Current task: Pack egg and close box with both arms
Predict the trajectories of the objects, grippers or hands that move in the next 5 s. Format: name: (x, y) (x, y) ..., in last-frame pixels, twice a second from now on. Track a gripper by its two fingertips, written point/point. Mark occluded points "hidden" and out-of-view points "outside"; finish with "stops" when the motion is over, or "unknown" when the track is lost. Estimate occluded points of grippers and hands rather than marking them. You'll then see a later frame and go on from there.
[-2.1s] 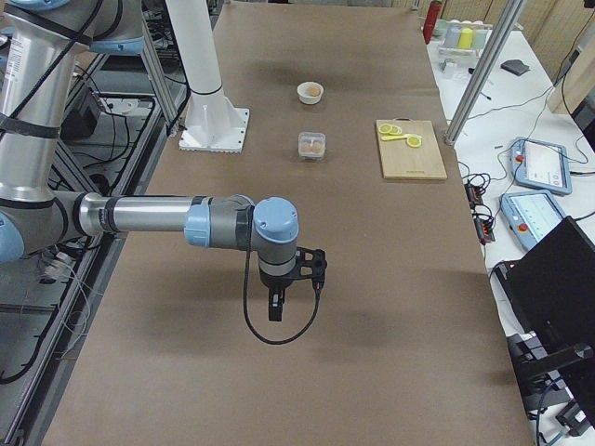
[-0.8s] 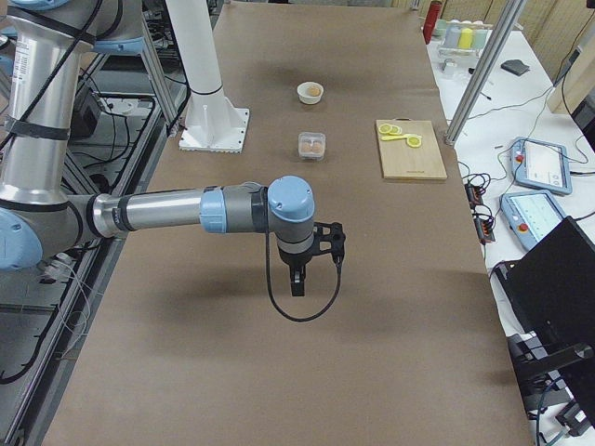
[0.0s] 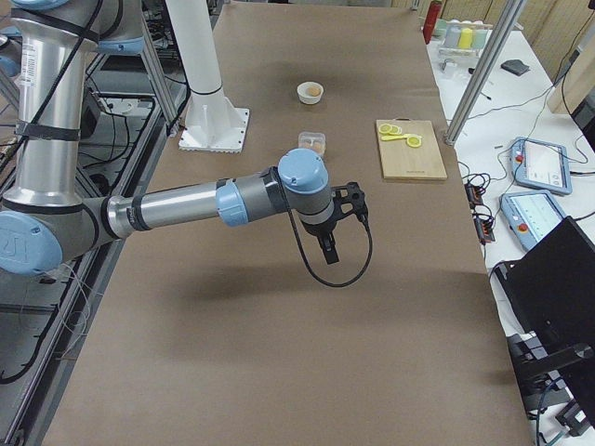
robot's left gripper: outside outside/(355, 2) (353, 16)/(344, 19) (337, 41)/(329, 45) (318, 63)/(311, 67) (310, 77)/(304, 82) stops
robot's right gripper: (323, 226)/(332, 257) (327, 200)/(336, 229) (331, 167)/(335, 194) (329, 152)/(328, 175) (325, 147)/(323, 166) (324, 144)/(322, 163) stops

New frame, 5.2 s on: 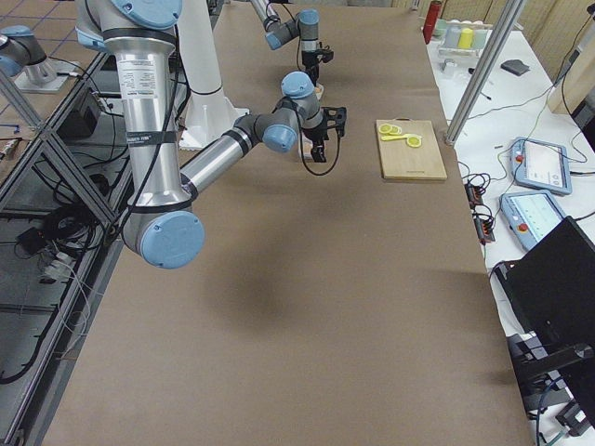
brown egg: (313, 91) hidden hidden hidden (327, 87) hidden hidden hidden hidden hidden hidden
robot's left gripper: (312, 80)/(307, 85) (312, 82)/(308, 86) (314, 80)/(311, 83) (319, 72)/(315, 74) (327, 77)/(322, 78) (322, 89)/(316, 90) (310, 108)/(303, 109) (309, 120)/(302, 122) (310, 123)/(303, 125) stops

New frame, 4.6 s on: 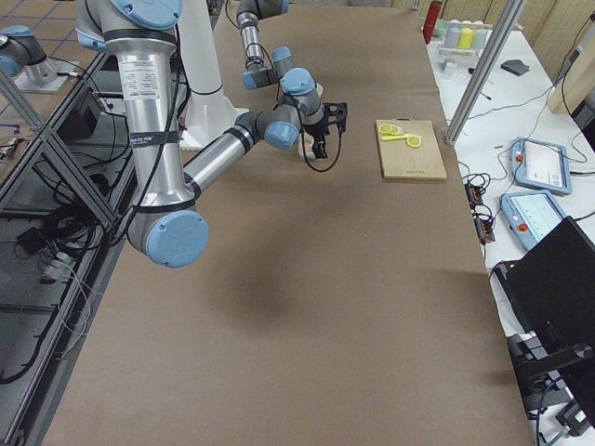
robot's left gripper: (310, 126)/(303, 128) (312, 122)/(298, 125) (315, 111)/(300, 113) (335, 87)/(320, 89) (354, 53)/(343, 53) (359, 41)/(349, 41) (365, 25)/(357, 25) outside/(366, 2) outside outside outside
robot's right gripper: (326, 136)/(324, 157) (326, 135)/(324, 157) (326, 134)/(324, 156) (325, 138)/(324, 153) (320, 143)/(320, 143) (316, 133)/(316, 133) (316, 126)/(316, 126) (322, 114)/(320, 124) (333, 118)/(331, 137) (341, 137)/(344, 157) (336, 176)/(342, 198)

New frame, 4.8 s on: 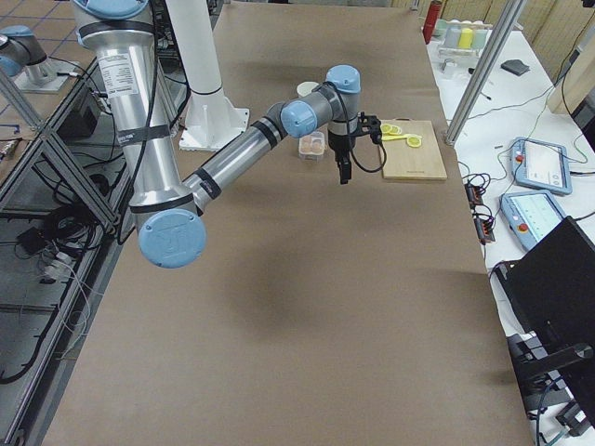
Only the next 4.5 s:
robot's right gripper: (338, 160)/(343, 181) (332, 217)/(341, 241) (298, 273)/(305, 303) (278, 286)/(281, 318) (278, 280)/(282, 312) (278, 278)/(282, 310) (279, 276)/(283, 308) (279, 274)/(283, 306) stops

